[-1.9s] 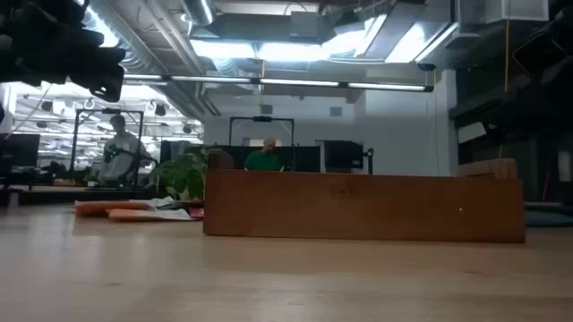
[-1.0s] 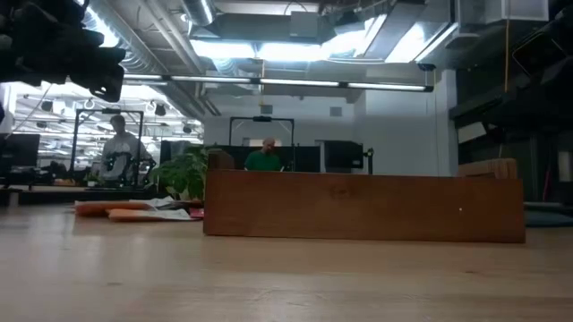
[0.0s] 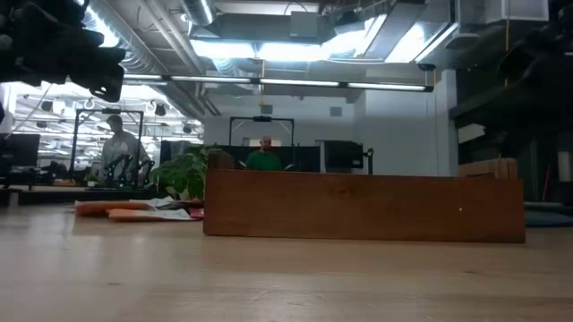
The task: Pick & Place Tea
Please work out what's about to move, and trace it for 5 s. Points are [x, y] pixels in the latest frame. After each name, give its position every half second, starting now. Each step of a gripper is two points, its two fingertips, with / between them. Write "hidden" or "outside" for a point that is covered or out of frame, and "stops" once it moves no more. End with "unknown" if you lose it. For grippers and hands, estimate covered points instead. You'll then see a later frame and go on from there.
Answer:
robot's left gripper: [124, 57]/[105, 44] [124, 57]/[105, 44] [149, 74]/[140, 66] [153, 55]/[146, 38] [160, 56]/[153, 37] [193, 113]/[198, 98] [183, 183]/[191, 177] [172, 209]/[183, 206] [189, 212]/[200, 208] [191, 212]/[202, 208] [195, 211]/[206, 206]
robot's right gripper: [484, 108]/[475, 122] [450, 73]/[450, 90] [417, 13]/[416, 28] [349, 33]/[356, 42] [316, 67]/[322, 75] [289, 105]/[293, 117] [272, 127]/[278, 139] [267, 137]/[274, 149] [239, 151]/[246, 163] [246, 161]/[255, 173] [240, 190]/[257, 210]

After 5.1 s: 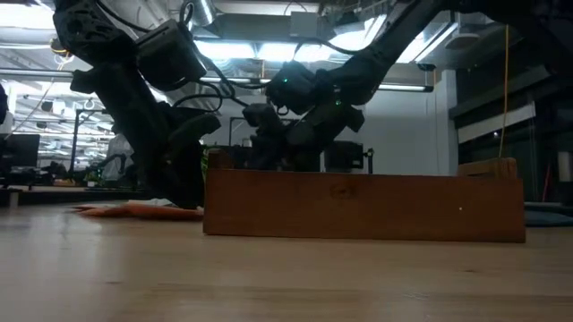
orange tea packet: [204, 213] [204, 213] [203, 211] [199, 201] [199, 170] [199, 139] [199, 107] [200, 77] [202, 46] [259, 19] [268, 18]
robot's left gripper: [195, 211]/[206, 206] [195, 210]/[206, 206] [197, 209]/[208, 204] [201, 183]/[210, 174] [175, 131]/[183, 119] [177, 131]/[189, 108] [185, 117]/[188, 108] [202, 102]/[203, 102] [219, 54]/[219, 53] [259, 25]/[259, 24] [262, 24]/[262, 23]
robot's right gripper: [237, 190]/[253, 211] [233, 185]/[241, 195] [237, 189]/[240, 194] [238, 190]/[239, 191] [244, 161]/[244, 161] [228, 111]/[228, 111] [229, 101]/[229, 102] [259, 100]/[262, 112] [288, 38]/[291, 60] [275, 10]/[277, 35] [276, 16]/[276, 25]

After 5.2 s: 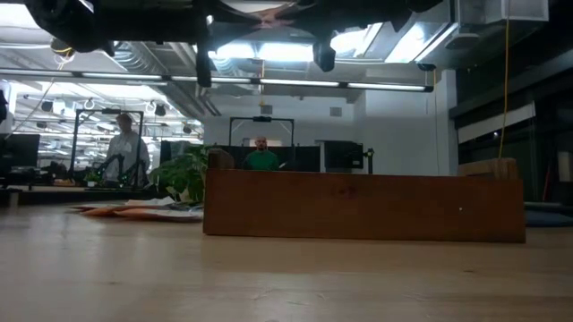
orange tea packet: [271, 17] [313, 23] [366, 51] [409, 84] [429, 125] [430, 152] [424, 161] [423, 178] stops
robot's left gripper: [263, 24]/[263, 22] [264, 39]/[264, 24] [258, 68]/[260, 49] [242, 107]/[247, 89] [242, 108]/[247, 90] [242, 109]/[246, 91] [242, 109]/[246, 91] [242, 109]/[246, 91] [241, 109]/[246, 91] [234, 121]/[239, 105] [229, 145]/[229, 144]
robot's right gripper: [277, 19]/[277, 20] [321, 22]/[321, 23] [382, 46]/[382, 46] [431, 84]/[431, 84] [438, 131]/[438, 131] [442, 153]/[442, 153] [434, 161]/[432, 162] [436, 160]/[432, 163] [431, 157]/[426, 160] [375, 116]/[372, 121] [298, 119]/[301, 126]

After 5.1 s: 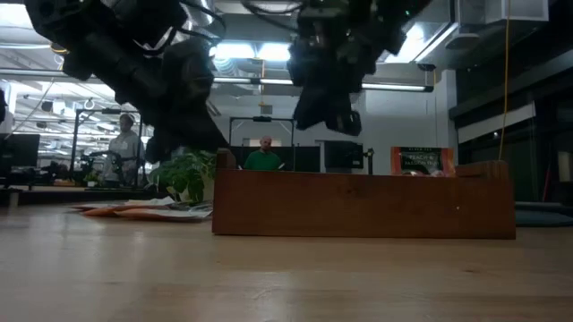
orange tea packet: hidden hidden hidden hidden hidden hidden hidden hidden [338, 51] [396, 28] [418, 67]
robot's left gripper: [229, 155]/[229, 155] [231, 205]/[231, 205] [232, 219]/[232, 218] [233, 219]/[233, 219] [239, 213]/[239, 213] [240, 213]/[241, 212] [240, 197]/[241, 197] [220, 165]/[220, 165] [203, 147]/[203, 146] [197, 148]/[197, 148] [165, 160]/[165, 159]
robot's right gripper: [297, 126]/[300, 134] [304, 156]/[311, 169] [291, 155]/[304, 175] [280, 195]/[295, 214] [272, 204]/[283, 217] [278, 210]/[279, 210] [269, 180]/[269, 181] [288, 105]/[288, 105] [345, 32]/[345, 32] outside [438, 78]/[438, 78]

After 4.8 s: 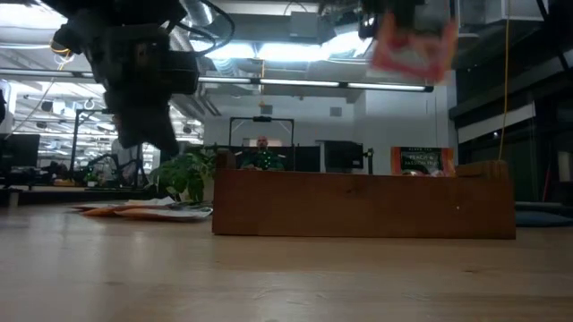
orange tea packet: [414, 46] [423, 98] [433, 147] [436, 156] [428, 159] [424, 175] [422, 186] stops
robot's left gripper: [172, 156]/[172, 155] [165, 159]/[165, 159] [171, 160]/[171, 160] [173, 160]/[174, 160] [176, 161]/[176, 160] [177, 160]/[177, 159] [209, 139]/[209, 139] [243, 122]/[243, 122] [281, 128]/[281, 128] [283, 171]/[283, 171] [280, 206]/[280, 206]
robot's right gripper: [413, 33]/[413, 33] [435, 107]/[435, 107] [420, 127]/[420, 127] [427, 133]/[427, 133] [419, 134]/[418, 135] [419, 133]/[414, 137] [338, 109]/[337, 116] [306, 89]/[307, 96] [309, 118]/[312, 126] [318, 158]/[321, 165] [321, 169]/[325, 175]

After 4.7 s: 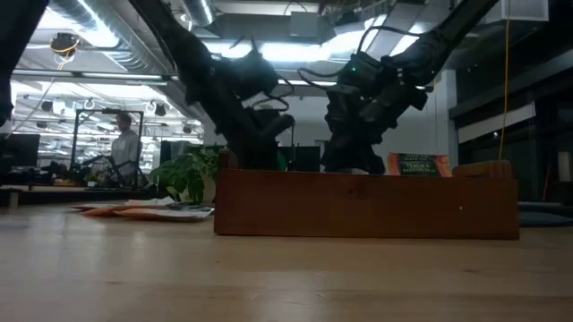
robot's left gripper: [283, 190]/[283, 190] [280, 210]/[280, 210] [276, 210]/[276, 210] [265, 191]/[266, 191] [260, 214]/[260, 214] [257, 216]/[258, 216] [258, 216]/[258, 216] [267, 212]/[267, 212] [266, 206]/[267, 206] [262, 136]/[262, 136] [238, 106]/[245, 98]
robot's right gripper: [321, 164]/[325, 171] [321, 170]/[325, 176] [324, 186]/[329, 193] [316, 180]/[321, 187] [313, 177]/[317, 184] [313, 196]/[319, 203] [297, 192]/[310, 208] [299, 195]/[307, 205] [303, 199]/[303, 199] [298, 188]/[299, 188] [280, 119]/[280, 119]

